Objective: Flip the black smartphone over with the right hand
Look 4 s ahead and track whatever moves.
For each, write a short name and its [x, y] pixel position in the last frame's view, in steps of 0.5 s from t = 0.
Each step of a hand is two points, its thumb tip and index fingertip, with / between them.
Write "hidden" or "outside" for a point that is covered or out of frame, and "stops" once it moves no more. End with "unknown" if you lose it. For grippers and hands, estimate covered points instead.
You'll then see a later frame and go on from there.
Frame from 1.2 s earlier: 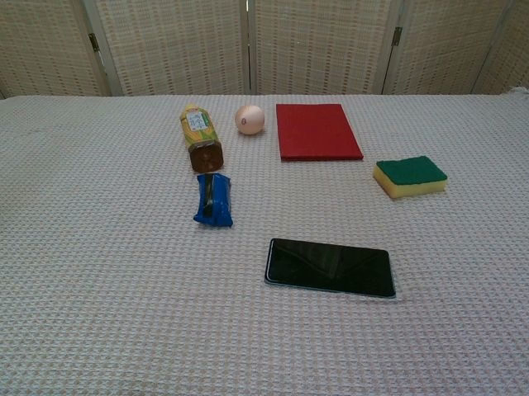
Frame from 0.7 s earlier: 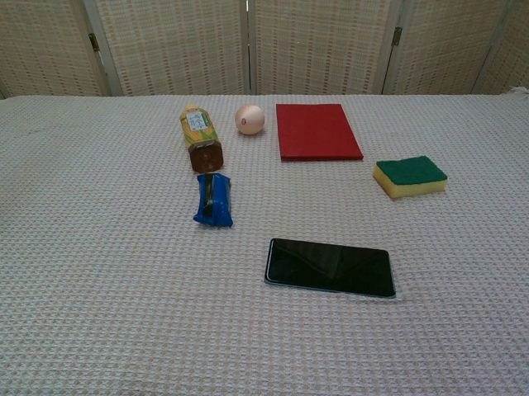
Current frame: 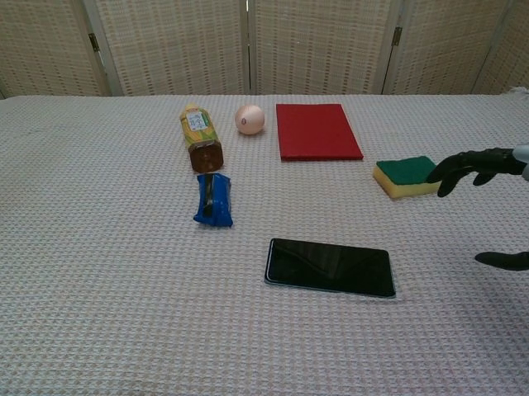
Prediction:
smartphone with black screen and teal back: [330, 267] [330, 267] [329, 267] [326, 265] [326, 256] [329, 241] [325, 235] stops
right robot hand: [476, 257]/[427, 181] [392, 292]/[351, 219] [366, 303]/[328, 236] [352, 299]/[321, 247] [349, 273]/[323, 250] [355, 225]/[331, 217] [406, 181]/[382, 161] [479, 163]/[451, 124] outside

